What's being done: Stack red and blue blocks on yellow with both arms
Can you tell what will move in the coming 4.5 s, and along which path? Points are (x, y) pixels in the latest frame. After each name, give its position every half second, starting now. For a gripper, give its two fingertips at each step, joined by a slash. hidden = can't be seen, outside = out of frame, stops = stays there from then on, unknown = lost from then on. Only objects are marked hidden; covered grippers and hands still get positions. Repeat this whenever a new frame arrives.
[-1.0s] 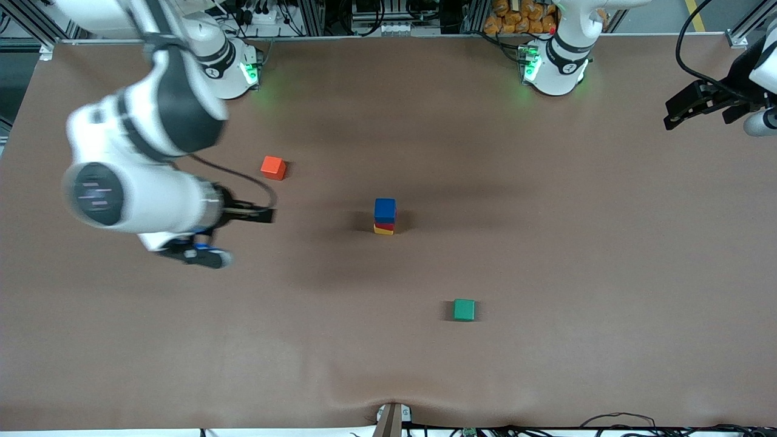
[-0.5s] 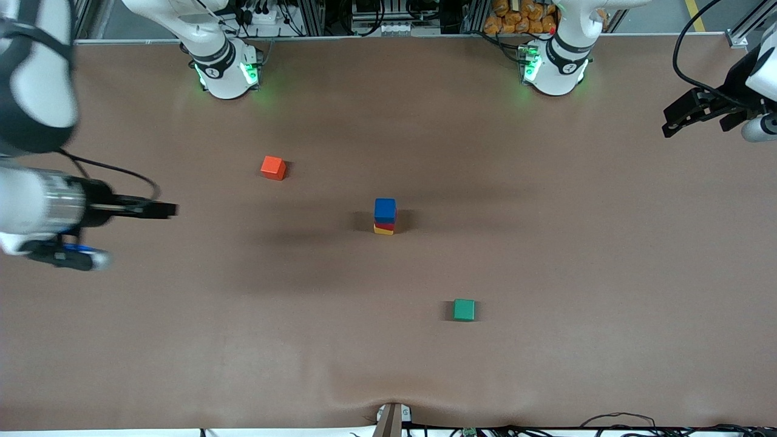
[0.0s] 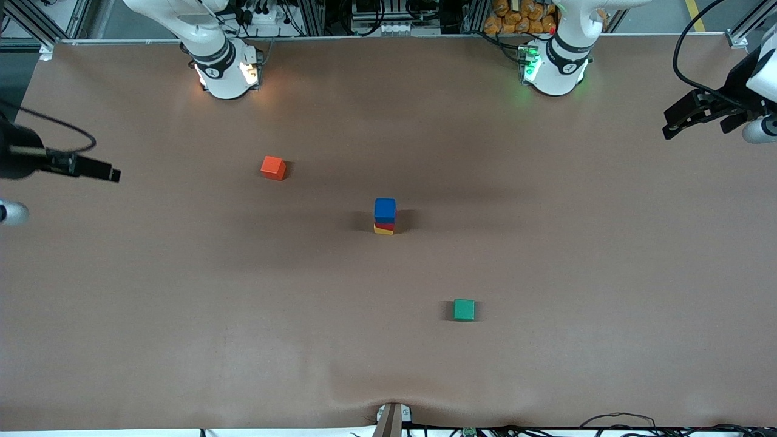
robot's left gripper: (670, 136)/(723, 129) (670, 137)/(723, 130) (670, 137)/(724, 130) (671, 137)/(724, 130) (673, 137)/(726, 130) (680, 137)/(733, 129) (683, 137)/(737, 128) (685, 137)/(740, 128) stops
robot's right gripper: (71, 167)/(117, 175) (58, 153)/(105, 162) (41, 138)/(91, 146) (54, 133)/(104, 135) (40, 129)/(93, 130) (29, 136)/(85, 137) stops

